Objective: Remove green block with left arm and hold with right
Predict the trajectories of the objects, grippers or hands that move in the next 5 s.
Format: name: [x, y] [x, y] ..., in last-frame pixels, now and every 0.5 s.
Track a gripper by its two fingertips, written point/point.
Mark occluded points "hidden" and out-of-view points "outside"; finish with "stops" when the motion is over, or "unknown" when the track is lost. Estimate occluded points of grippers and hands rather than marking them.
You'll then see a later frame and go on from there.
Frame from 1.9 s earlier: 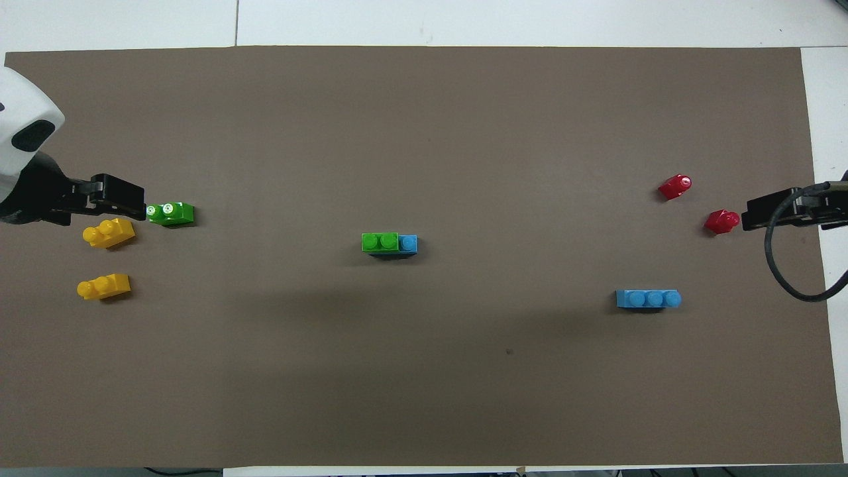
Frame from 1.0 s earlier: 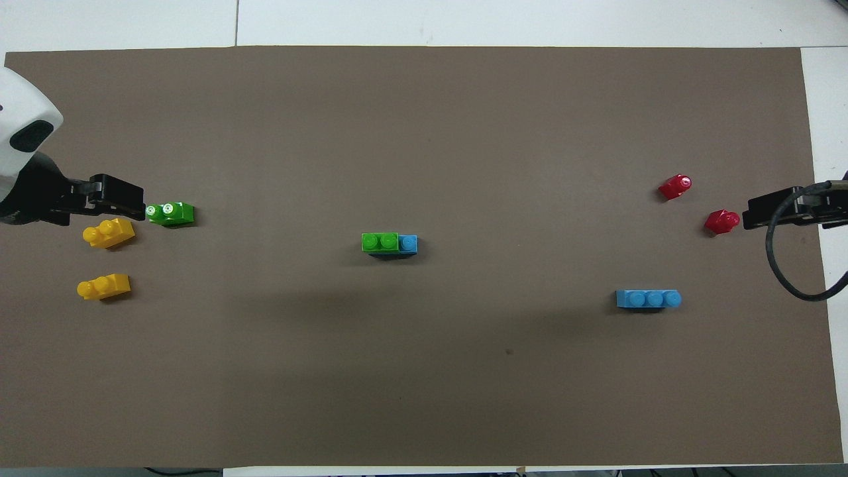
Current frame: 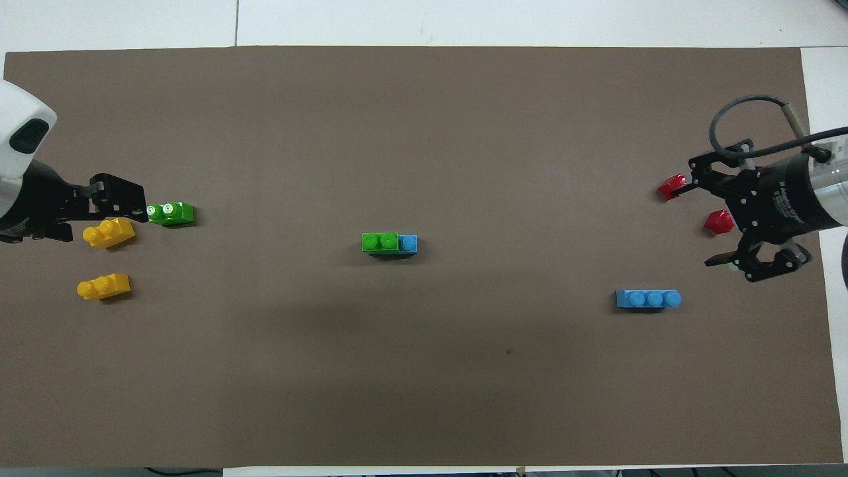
robot's left gripper: [141, 214]/[70, 232] [179, 206]/[118, 241] [237, 202]/[198, 252] [294, 199]/[275, 253] [339, 193]/[332, 246] [356, 205]/[353, 257] [368, 216]/[368, 265] [366, 215]/[373, 262] [369, 220]/[375, 266] [370, 223]/[377, 269] [375, 225]/[383, 271]
robot's right gripper: [708, 257]/[675, 194] [599, 243]/[586, 183] [522, 241]/[518, 186] [476, 245]/[476, 192] [442, 259]/[443, 207] [429, 262]/[431, 214] [422, 265]/[424, 218] [417, 266]/[418, 220] [411, 269]/[413, 224] [407, 266]/[409, 227] [401, 256]/[402, 237]

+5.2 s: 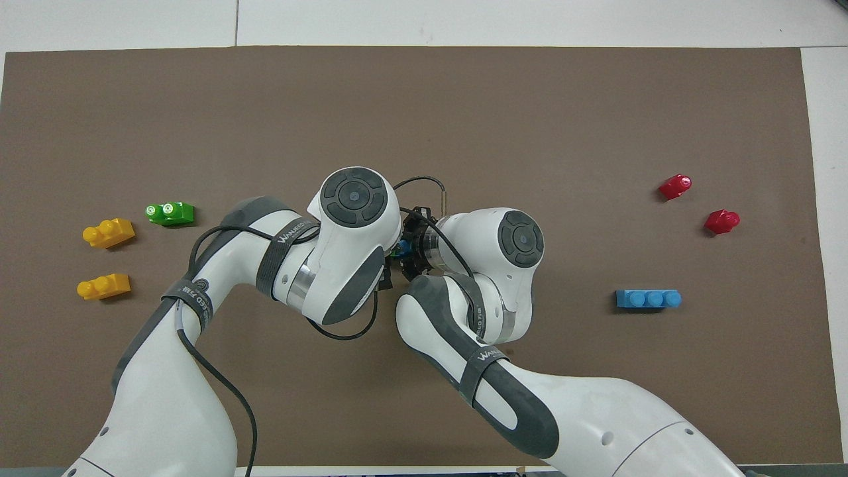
green block: hidden hidden hidden [341, 250] [260, 251] [175, 262] [145, 278] [167, 282] [172, 284] stops
long blue block: [390, 245] [387, 245] [381, 248] [381, 245] [408, 230] [511, 187] [619, 195] [626, 224] [634, 233] stops
robot's left gripper: [376, 225]/[383, 271] [376, 228]/[383, 271] [374, 239]/[376, 258] [348, 241]/[346, 261] [266, 239]/[254, 257] [190, 252]/[170, 262] [161, 272]/[141, 277] [179, 282]/[161, 286] [186, 283]/[168, 286] [188, 284]/[170, 287] [196, 284]/[161, 289]
robot's right gripper: [399, 256]/[399, 239] [397, 255]/[397, 238] [395, 257]/[395, 240] [396, 255]/[396, 238] [398, 243]/[399, 225] [518, 197]/[517, 177] [627, 205]/[624, 186] [632, 232]/[629, 214] [641, 241]/[639, 224] [637, 243]/[634, 226] [636, 244]/[633, 227]

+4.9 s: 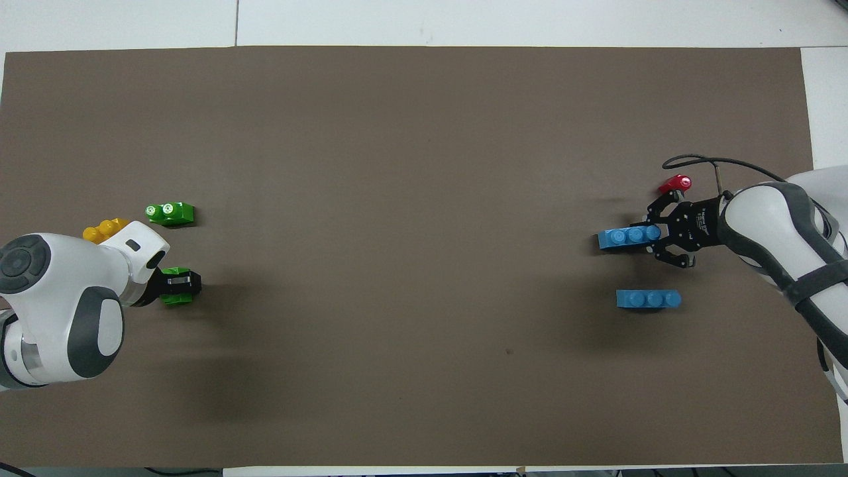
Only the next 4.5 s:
robot's left gripper: [194, 286]/[166, 290] [188, 269]/[140, 276] [161, 249]/[107, 257] [137, 242]/[76, 250] [127, 213]/[61, 219] [138, 203]/[72, 207] [124, 211]/[56, 215] [122, 215]/[53, 220] [120, 212]/[50, 216] [120, 210]/[49, 214]
robot's right gripper: [636, 243]/[633, 227] [636, 244]/[633, 227] [638, 247]/[634, 221] [650, 245]/[643, 199] [692, 227]/[678, 172] [764, 214]/[720, 167] [813, 210]/[745, 195] [831, 204]/[758, 200] stops

